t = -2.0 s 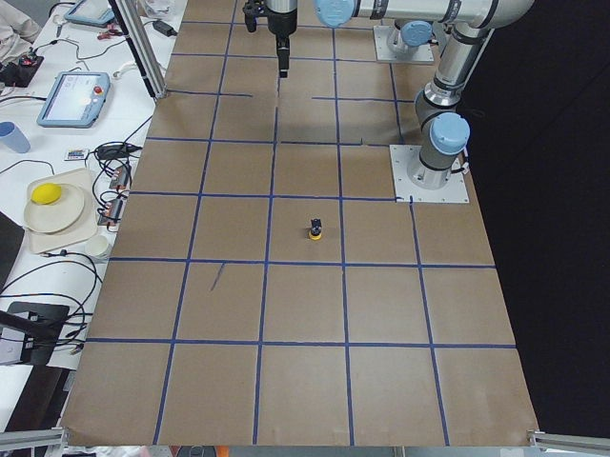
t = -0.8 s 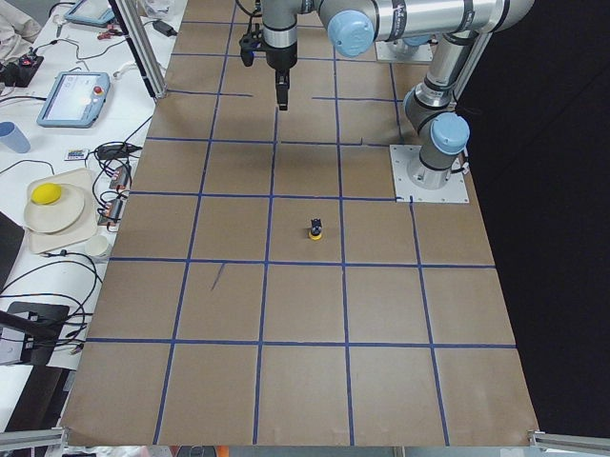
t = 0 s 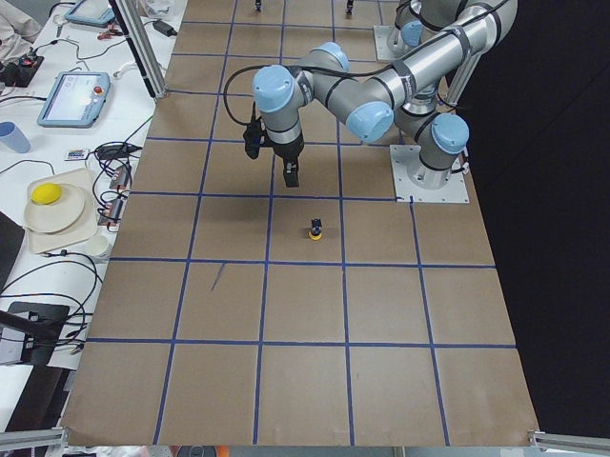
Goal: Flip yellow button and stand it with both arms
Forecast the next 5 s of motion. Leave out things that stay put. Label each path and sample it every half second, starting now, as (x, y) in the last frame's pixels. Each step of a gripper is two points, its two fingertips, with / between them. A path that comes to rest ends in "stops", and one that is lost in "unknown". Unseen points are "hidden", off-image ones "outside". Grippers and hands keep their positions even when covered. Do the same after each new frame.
robot's left gripper: (297, 187)/(296, 159) (310, 222)/(306, 195) (314, 233)/(310, 209) (314, 238)/(310, 214) (315, 238)/(311, 216) (316, 233)/(314, 221) (318, 226)/(316, 215) (303, 190)/(303, 178) (285, 124)/(285, 111) (273, 53)/(272, 39) outside

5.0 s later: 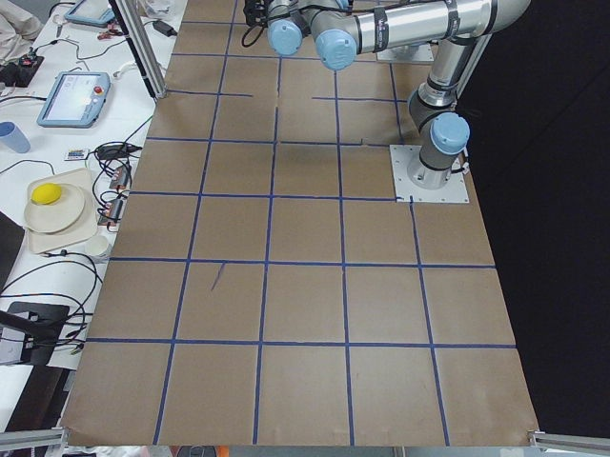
robot's left gripper: outside outside outside outside outside outside outside outside outside (295, 13)/outside (293, 53)/(292, 23)

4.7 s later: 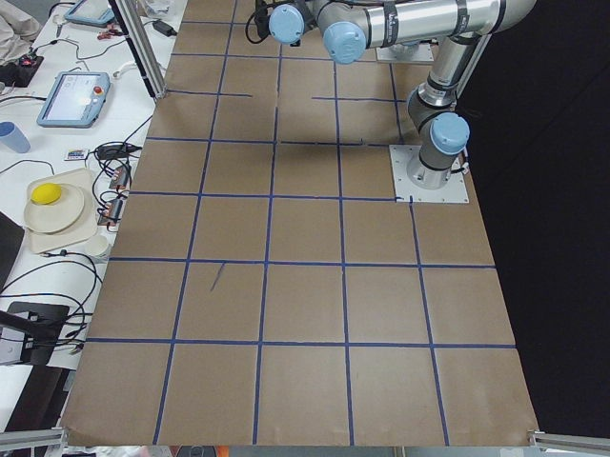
robot's left gripper: (296, 31)/outside (288, 71)/(287, 43) (285, 95)/(284, 70) (284, 88)/(285, 70) (289, 79)/(287, 60) (286, 75)/(286, 55) stops
robot's right gripper: outside outside outside outside outside outside outside outside (303, 2)/outside stops

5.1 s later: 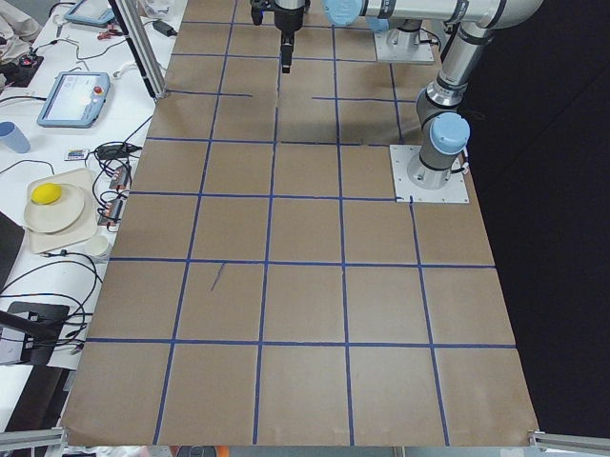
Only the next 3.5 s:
robot's right gripper: (307, 4)/(300, 2) (308, 5)/(299, 2) outside outside outside outside outside outside

